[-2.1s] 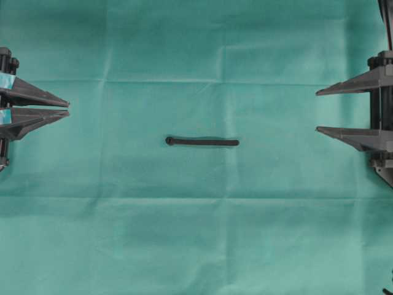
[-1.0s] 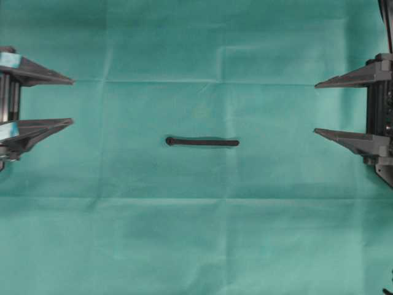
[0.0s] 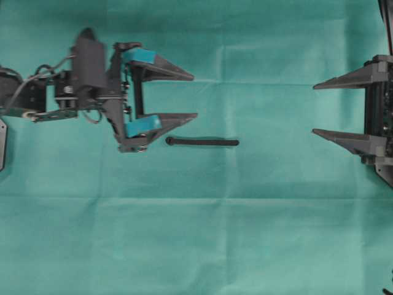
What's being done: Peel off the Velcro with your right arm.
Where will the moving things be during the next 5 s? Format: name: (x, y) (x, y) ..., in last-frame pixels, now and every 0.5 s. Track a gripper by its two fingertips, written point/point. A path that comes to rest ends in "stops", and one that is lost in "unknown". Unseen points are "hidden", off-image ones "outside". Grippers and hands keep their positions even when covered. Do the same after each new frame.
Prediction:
robot's left gripper: (197, 75)/(201, 124) (204, 104)/(206, 149) (204, 118)/(204, 159) (206, 126)/(207, 164) (205, 130)/(206, 166) (204, 132)/(205, 166) (203, 147)/(203, 151) (207, 142)/(207, 146) (202, 143)/(202, 147) (199, 137)/(200, 141) (199, 144)/(200, 148)
robot's right gripper: (321, 135)/(320, 85) (323, 135)/(323, 86) (323, 136)/(323, 87) (323, 137)/(323, 88) (325, 137)/(324, 89) (326, 138)/(326, 89) (326, 138)/(326, 89) (326, 139)/(325, 91) (327, 143)/(327, 93) (310, 152)/(309, 105) (284, 148)/(282, 108)

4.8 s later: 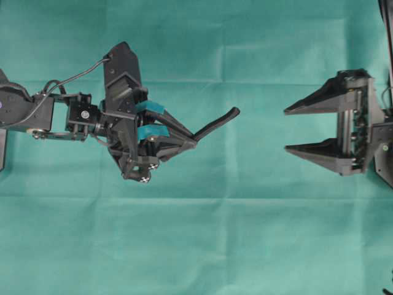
robot's right gripper: (292, 150)/(290, 110) (276, 145)/(274, 106) (264, 149)/(261, 109) (253, 148)/(249, 109) (250, 149)/(246, 110) (249, 150)/(244, 111) (248, 149)/(244, 114) (245, 140)/(243, 122) (242, 130)/(242, 127) stops

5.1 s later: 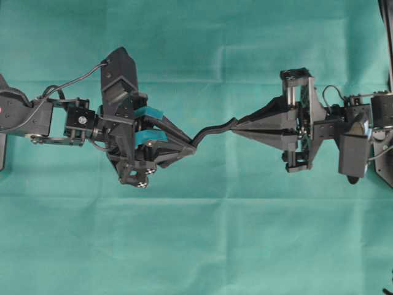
black Velcro strap: (200, 136) (199, 135) (200, 136) (199, 140) (198, 145) (197, 149) (196, 154) stops
robot's right gripper: (239, 130)/(239, 130) (222, 136)/(222, 136) (209, 145)/(209, 145) (207, 157)/(207, 157) (203, 167)/(203, 167) (200, 179)/(200, 179) (198, 190)/(198, 190) (201, 199)/(201, 199) (202, 201)/(202, 201) (202, 200)/(202, 200) (212, 204)/(203, 190)

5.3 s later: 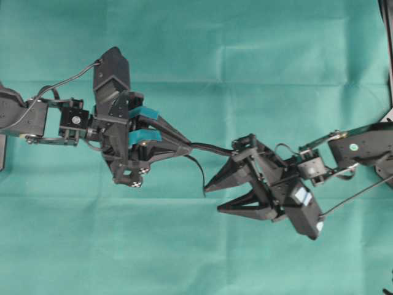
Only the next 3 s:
black Velcro strap: (196, 155) (192, 152) (184, 159) (179, 160) (173, 159) (175, 140) (186, 138)
robot's left gripper: (193, 143)/(194, 147) (180, 147)/(181, 151) (172, 153)/(172, 157) (168, 155)/(168, 159) (162, 155)/(161, 160) (166, 137)/(166, 141) (182, 135)/(182, 140)
robot's right gripper: (218, 203)/(210, 188) (239, 197)/(231, 181) (255, 192)/(248, 175) (246, 159)/(244, 139) (244, 135)/(244, 116) stops

